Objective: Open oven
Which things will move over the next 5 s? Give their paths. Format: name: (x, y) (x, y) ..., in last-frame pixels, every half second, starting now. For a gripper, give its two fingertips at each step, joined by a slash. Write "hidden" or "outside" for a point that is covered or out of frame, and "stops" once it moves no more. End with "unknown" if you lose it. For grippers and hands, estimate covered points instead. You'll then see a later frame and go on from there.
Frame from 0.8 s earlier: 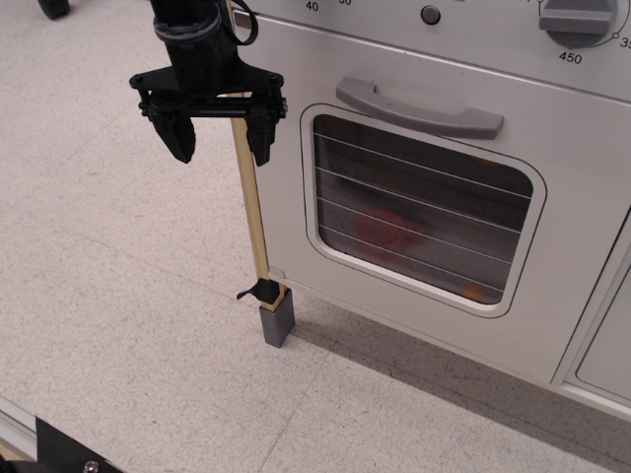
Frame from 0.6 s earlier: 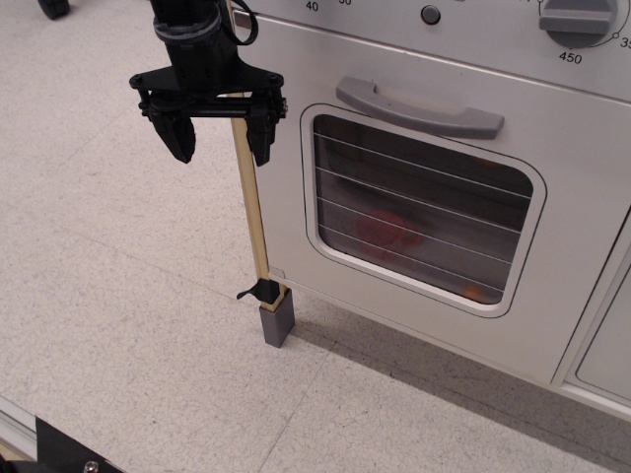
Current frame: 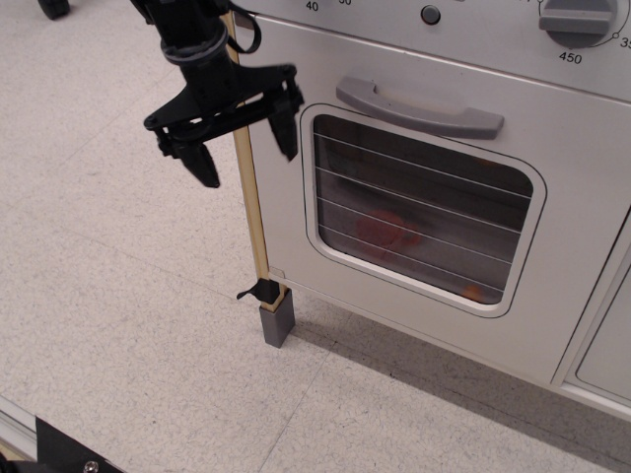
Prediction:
white oven door with window and gray handle: (430, 193) (430, 193) (430, 195) (429, 197) (429, 199) (418, 226) (400, 251) (378, 266) (387, 260) stops
black two-finger gripper: (215, 186)/(291, 160) (289, 167)/(348, 112) (319, 171)/(370, 112) (349, 175)/(392, 113) (380, 178)/(413, 114) (340, 199)/(385, 137) (298, 214)/(356, 157) (264, 210)/(329, 160) (265, 161)/(330, 105) (324, 164)/(390, 108) (377, 208)/(448, 150)

